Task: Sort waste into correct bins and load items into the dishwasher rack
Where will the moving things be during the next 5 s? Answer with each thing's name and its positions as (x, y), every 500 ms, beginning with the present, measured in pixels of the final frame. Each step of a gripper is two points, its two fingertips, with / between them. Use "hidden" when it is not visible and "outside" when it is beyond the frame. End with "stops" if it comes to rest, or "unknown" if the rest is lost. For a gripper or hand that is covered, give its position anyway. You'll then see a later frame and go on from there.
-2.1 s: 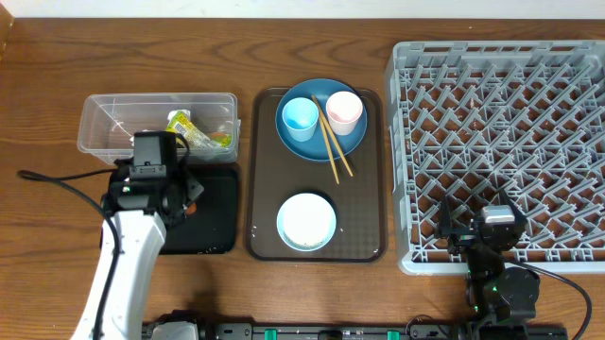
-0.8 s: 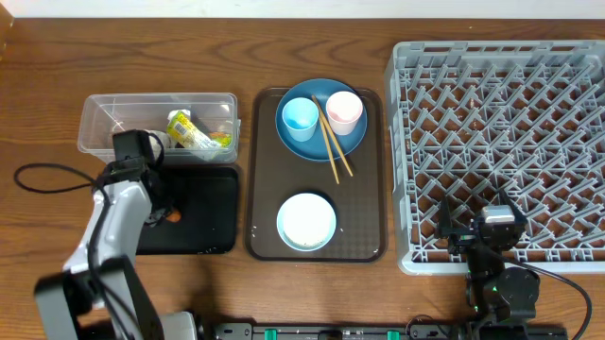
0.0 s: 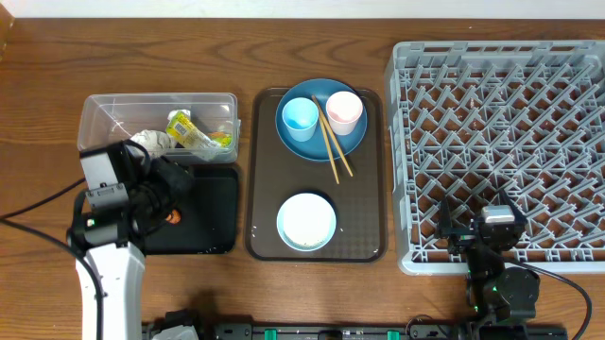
orange carrot: (157, 206) (157, 206) (157, 206) (148, 214) hidden hidden (148, 213) stops
robot's left gripper: (179, 185)/(191, 168) (174, 185)/(175, 185) (171, 196)/(171, 196) (168, 219)/(169, 218) (159, 197)/(160, 196) (214, 209)/(215, 209) (284, 211)/(285, 211) (328, 233)/(332, 234) (328, 229)/(347, 235) (329, 230)/(347, 236) (324, 230)/(341, 236)

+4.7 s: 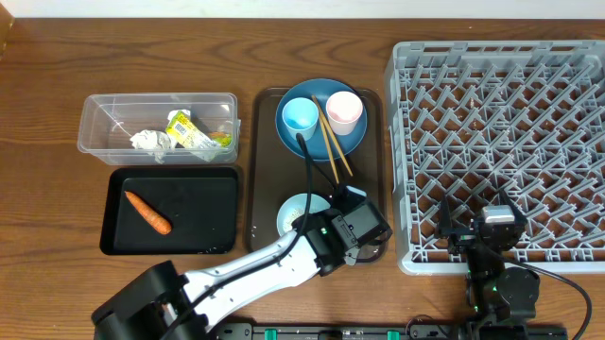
light blue bowl: (306, 222) (306, 222) (306, 222) (306, 222) (306, 222) (304, 221) (301, 212) (262, 197) (227, 192) (211, 188) (197, 182)
white rice: (306, 224) (306, 224) (306, 224) (306, 224) (306, 224) (304, 223) (301, 214) hidden hidden hidden (188, 193)
robot's left gripper: (328, 230)/(346, 237) (325, 231)/(338, 235) (325, 231)/(337, 235) (327, 232)/(335, 234) (328, 232)/(335, 234) (330, 232)/(332, 233) (330, 222)/(331, 223) (289, 200)/(291, 200) (251, 187)/(252, 187) (223, 178)/(224, 178) (202, 171)/(203, 170)

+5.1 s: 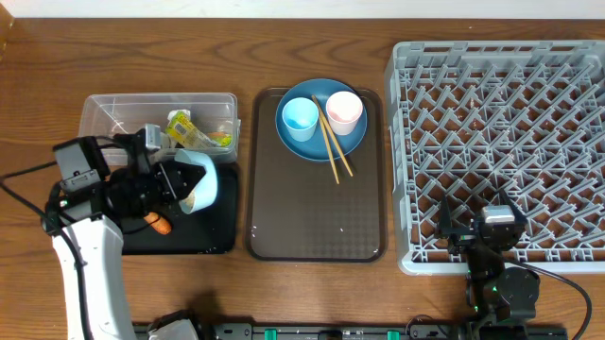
light blue bowl: (195, 181) (196, 182) (196, 184) (190, 189) (186, 193) (187, 194) (187, 194) (187, 193) (186, 193) (187, 194) (185, 189)
white rice: (188, 193) (189, 209) (189, 222) stops
robot's left gripper: (202, 171)/(203, 170) (190, 171)/(190, 171) (191, 175)/(191, 175) (176, 178)/(175, 177) (173, 183)/(173, 182) (174, 183)/(173, 183) (174, 183)/(173, 183) (172, 182)/(172, 182) stops

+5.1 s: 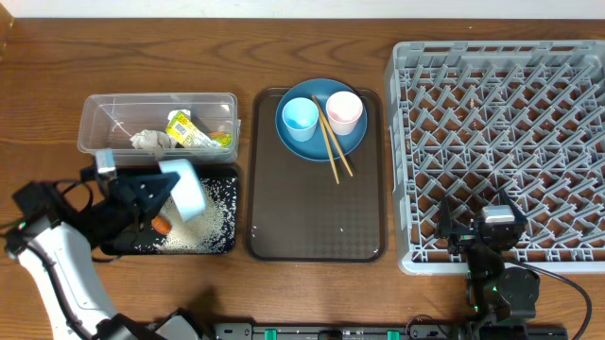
light blue bowl: (184, 188) (233, 192) (267, 204) (289, 207) (302, 210) stops
robot's left gripper: (178, 175)/(178, 175) (250, 183)/(250, 183) (297, 202)/(298, 203) (313, 209)/(314, 210) (318, 213)/(322, 213) (312, 212)/(332, 216) (317, 162)/(341, 164) (279, 136)/(300, 131) (271, 121)/(290, 112) (279, 128)/(294, 121) (289, 129)/(292, 127)

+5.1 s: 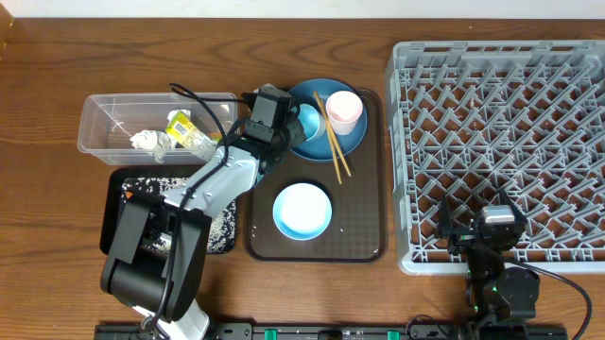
light blue cup: (305, 123) (298, 122) (300, 142) (305, 155) (306, 159) (306, 160) (312, 161) (323, 172) (327, 174) (332, 176) (340, 176)
robot's left gripper: (291, 126)/(291, 126) (278, 110)/(279, 110) (284, 151)/(285, 150) (290, 157)/(290, 156) (291, 160)/(292, 160) (292, 162)/(292, 161) (297, 165)/(297, 165) (308, 174)/(308, 174) (316, 181)/(317, 180) stops
robot's right gripper: (444, 195)/(498, 192) (444, 195)/(498, 192) (444, 195)/(498, 192) (431, 197)/(482, 190) (401, 211)/(425, 197) (389, 181)/(393, 165) (374, 198)/(369, 170) (349, 209)/(345, 167) (334, 195)/(333, 168) (334, 194)/(332, 167) (346, 188)/(345, 166)

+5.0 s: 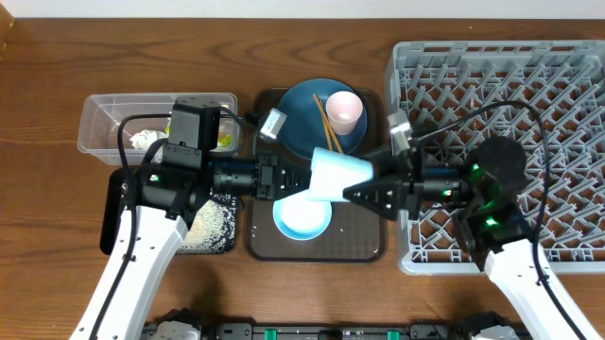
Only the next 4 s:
light blue cup: (340, 176) (355, 168) (404, 150) (451, 158) (475, 202) (450, 200) (447, 208) (441, 210) (441, 212)
robot's left gripper: (315, 180)/(315, 180) (295, 174)/(296, 174) (265, 180)/(289, 175) (256, 180)/(291, 172) stops
robot's right gripper: (346, 188)/(345, 166) (362, 178)/(361, 159) (403, 154)/(415, 157) (452, 167)/(480, 173) (467, 200)/(499, 208) (442, 197)/(473, 201) (437, 204)/(467, 208) (431, 207)/(460, 211) (431, 209)/(460, 213)

